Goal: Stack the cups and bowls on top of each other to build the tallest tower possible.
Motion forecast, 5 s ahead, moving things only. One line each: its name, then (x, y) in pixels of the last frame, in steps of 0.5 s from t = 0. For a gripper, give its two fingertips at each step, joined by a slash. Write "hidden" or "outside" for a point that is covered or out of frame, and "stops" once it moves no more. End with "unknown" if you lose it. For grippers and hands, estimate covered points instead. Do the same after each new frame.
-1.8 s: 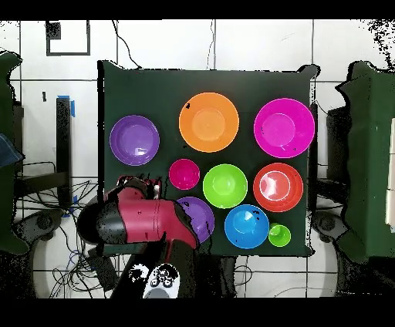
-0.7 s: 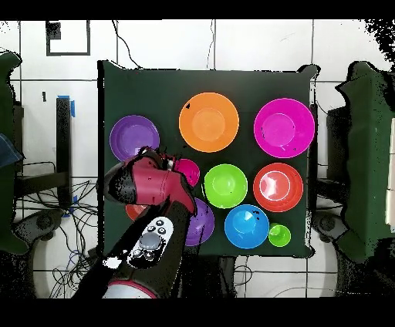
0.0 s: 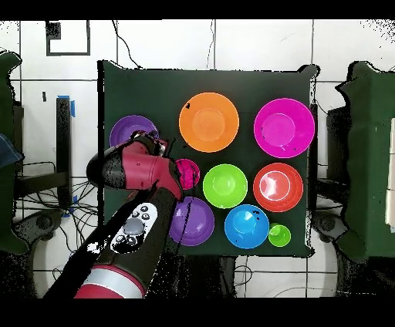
purple bowl: (135, 140) (135, 140) (135, 140) (135, 140) (135, 140) (135, 140) (135, 140) (135, 140) (132, 134) (129, 128) (136, 144)
gripper: (157, 131)/(168, 136) (155, 131)/(166, 136) (158, 129)/(168, 133) (155, 131)/(166, 135) (157, 135)/(167, 140) (157, 139)/(167, 144) (153, 140)/(163, 144) (152, 141)/(162, 145) (152, 139)/(156, 141) (148, 135)/(148, 135) (154, 148)/(154, 148)

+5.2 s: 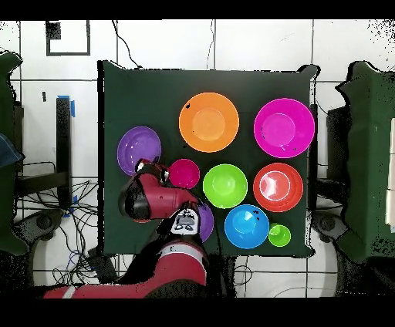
purple bowl: (139, 152) (143, 171) (137, 182) (133, 183) (131, 180) (133, 177) stops
gripper: (158, 156)/(158, 156) (164, 176)/(164, 176) (158, 184)/(158, 184) (152, 181)/(153, 181) (141, 178)/(152, 180) (146, 173)/(159, 176) (157, 170)/(170, 175) (165, 159)/(178, 164) (169, 138)/(182, 143) (170, 116)/(183, 122) (175, 100)/(188, 106)

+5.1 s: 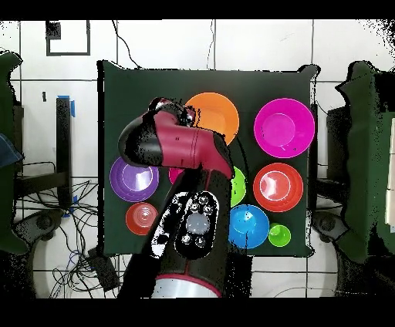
gripper: (178, 99)/(191, 105) (187, 99)/(199, 105) (187, 100)/(199, 105) (185, 101)/(197, 107) (183, 104)/(194, 110) (180, 106)/(191, 112) (177, 102)/(189, 108) (175, 104)/(186, 109) (174, 110)/(184, 116) (179, 113)/(179, 114) (179, 113)/(179, 113)

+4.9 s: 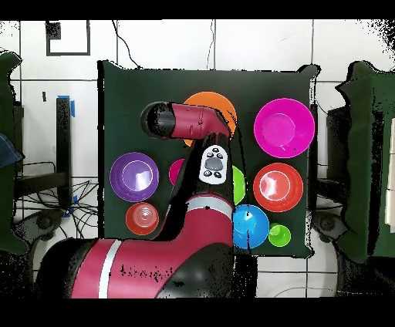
orange bowl: (207, 122) (206, 122) (199, 122) (187, 120) (167, 118) (150, 115) (134, 110) (125, 112) (122, 117) (118, 114) (120, 110)
gripper: (179, 113)/(179, 113) (178, 112)/(178, 112) (170, 111)/(170, 111) (163, 106)/(163, 106) (153, 102)/(153, 102) (136, 103)/(136, 103) (120, 102)/(120, 102) (114, 106)/(114, 106) (110, 111)/(110, 111) (104, 105)/(104, 105) (110, 98)/(110, 98)

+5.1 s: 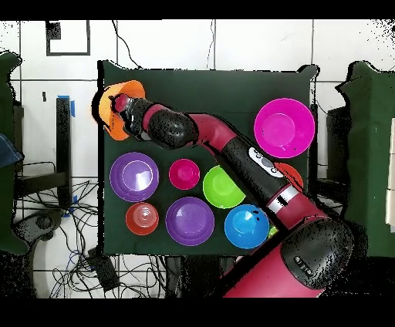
orange bowl: (120, 109) (130, 104) (136, 103) (135, 104) (133, 105) (134, 107) (136, 108) (140, 108) (143, 109) (145, 113) (146, 117)
gripper: (113, 97)/(113, 97) (128, 94)/(128, 94) (136, 95)/(136, 95) (131, 97)/(131, 97) (127, 100)/(127, 100) (131, 105)/(131, 105) (140, 107)/(140, 107) (149, 105)/(149, 105) (151, 107)/(151, 107) (154, 117)/(154, 117) (157, 125)/(157, 125)

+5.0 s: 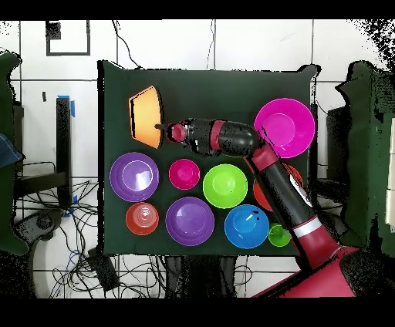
orange bowl: (146, 117) (149, 117) (152, 115) (156, 114) (161, 113) (168, 115) (174, 116) stops
gripper: (157, 125)/(157, 125) (160, 124)/(160, 124) (166, 121)/(166, 121) (172, 117)/(172, 117) (177, 114)/(179, 114) (180, 118)/(186, 117) (189, 119)/(196, 118) (210, 119)/(219, 117) (205, 132)/(217, 132) (176, 141)/(189, 143) (162, 147)/(174, 150)

